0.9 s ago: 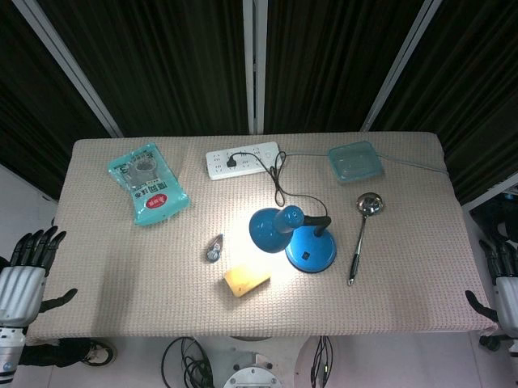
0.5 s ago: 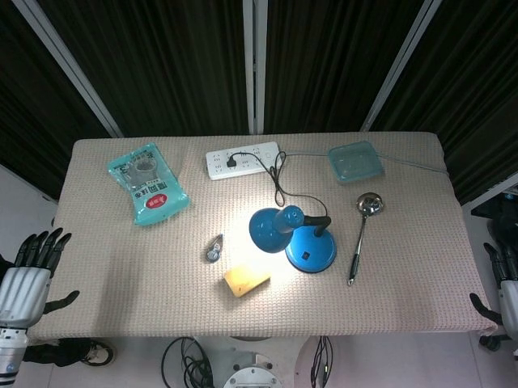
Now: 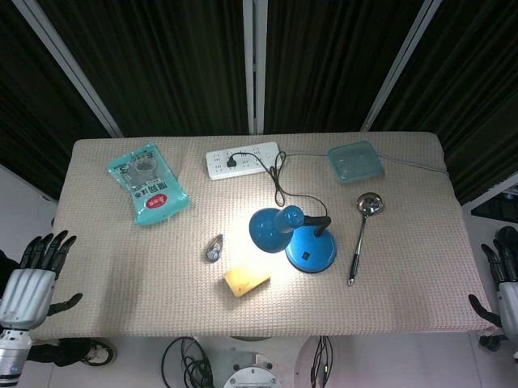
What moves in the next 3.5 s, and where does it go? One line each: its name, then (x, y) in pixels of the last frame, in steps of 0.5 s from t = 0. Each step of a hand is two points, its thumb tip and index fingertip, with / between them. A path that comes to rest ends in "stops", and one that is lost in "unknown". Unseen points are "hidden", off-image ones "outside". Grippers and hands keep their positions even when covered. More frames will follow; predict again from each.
right robot hand: (470, 296)/(483, 246) (444, 296)/(446, 246) (386, 282)/(379, 243) (341, 275)/(327, 244) (327, 278)/(310, 251) (324, 279)/(305, 254) stops

